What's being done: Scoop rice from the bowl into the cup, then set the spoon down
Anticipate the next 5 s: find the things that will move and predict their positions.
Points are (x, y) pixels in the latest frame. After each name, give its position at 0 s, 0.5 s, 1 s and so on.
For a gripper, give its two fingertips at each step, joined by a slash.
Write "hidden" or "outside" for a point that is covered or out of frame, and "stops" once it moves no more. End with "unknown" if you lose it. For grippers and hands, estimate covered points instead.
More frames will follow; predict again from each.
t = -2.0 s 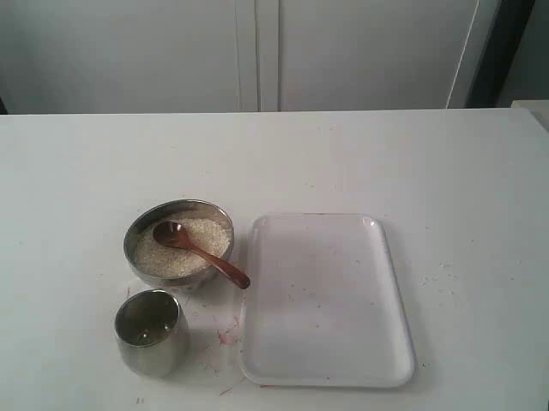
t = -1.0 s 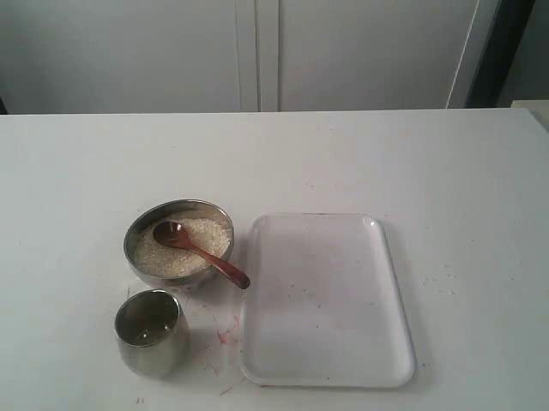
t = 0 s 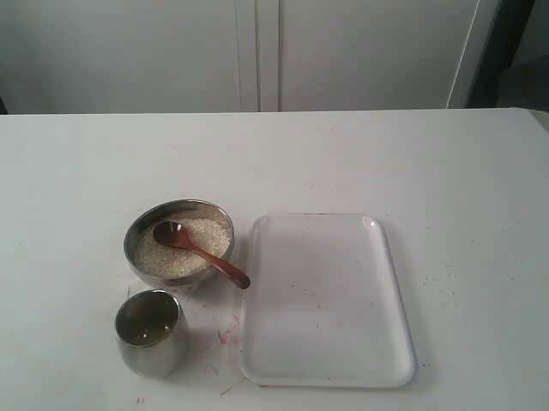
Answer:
brown wooden spoon: (200, 253) (200, 253) (200, 253) (200, 253) (200, 253) (200, 253) (202, 253) (202, 252) (198, 254) (194, 225) (202, 218)
robot's right gripper: (492, 91)/(492, 91) (344, 186)/(344, 186) (247, 251)/(247, 251) (229, 256)/(235, 251) (214, 269)/(247, 238) (216, 289)/(246, 257) (217, 299)/(246, 267) (212, 298)/(240, 267) (217, 290)/(234, 274) (223, 261)/(236, 249) (262, 227)/(268, 207)

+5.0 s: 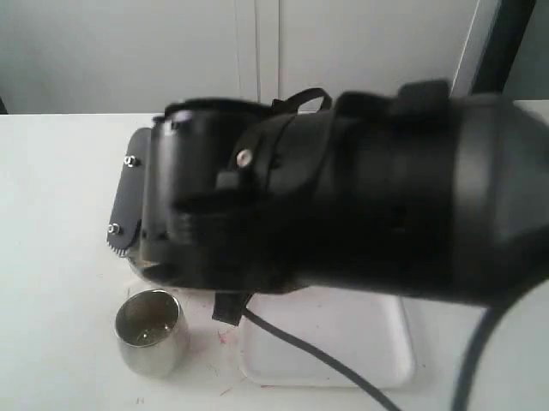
brown wooden spoon: (202, 218) (204, 238) (204, 235) (205, 237) (205, 242) (206, 245) (206, 248) (206, 251) (205, 254) (201, 251) (197, 240)
robot's right gripper: (262, 227)/(268, 207) (255, 233)/(255, 216) (258, 236)/(259, 219) (263, 232)/(265, 216) (255, 240)/(257, 223) (263, 242)/(265, 226) (260, 257)/(263, 240) (254, 272)/(259, 256) (224, 276)/(233, 260) (214, 259)/(226, 247) (234, 258)/(245, 244)

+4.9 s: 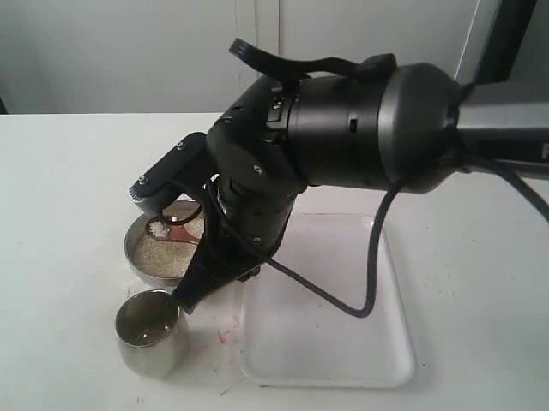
brown wooden spoon: (197, 244) (194, 223) (145, 295) (181, 338) (172, 319) (206, 319) (204, 300) (203, 298) (199, 290) (193, 281) (192, 281)
robot's right gripper: (231, 272)/(242, 259) (261, 244)/(273, 228) (190, 342)/(204, 316) (245, 384)/(256, 356) (246, 356)/(256, 332) (274, 346)/(281, 324) (275, 319)/(280, 297) (278, 315)/(280, 293) (276, 290)/(276, 268) (269, 277)/(268, 255) (269, 276)/(266, 255)

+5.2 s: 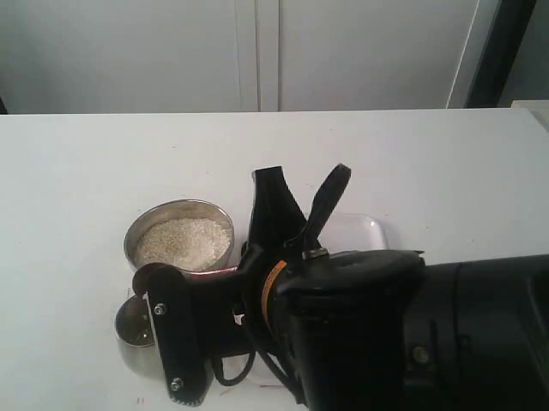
brown wooden spoon: (192, 281) (206, 256) (289, 248) (365, 266) (334, 262) (315, 289) (313, 296) stops
robot's right gripper: (270, 276)/(267, 255) (271, 256)/(266, 236) (371, 250)/(386, 233) (357, 333)/(381, 330) (327, 296)/(346, 295) (323, 312)/(340, 309) (312, 331)/(328, 328) (314, 327)/(330, 326) (316, 328)/(333, 326) (316, 327)/(333, 326) (322, 316)/(346, 310)

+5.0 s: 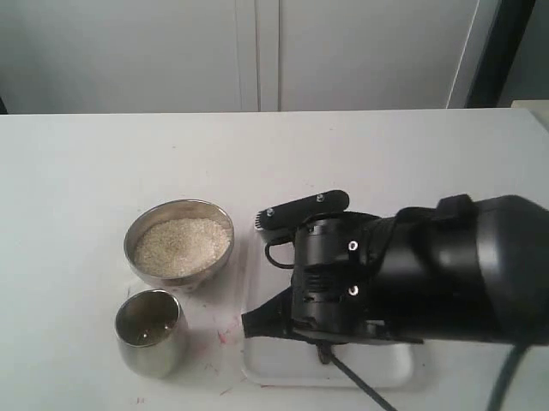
robot's right gripper: (322, 316)/(346, 310) (373, 355)/(400, 338) (409, 351)/(431, 328) (416, 343)/(439, 320) (448, 200)/(468, 190) outside outside outside (546, 304)/outside (536, 341)/outside outside

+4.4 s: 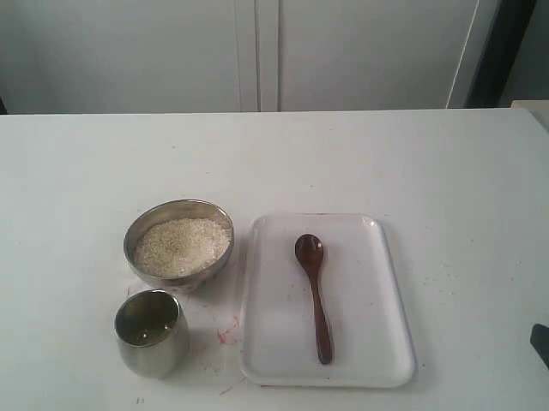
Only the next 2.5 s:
robot's right gripper: (537, 336)/outside outside outside stops

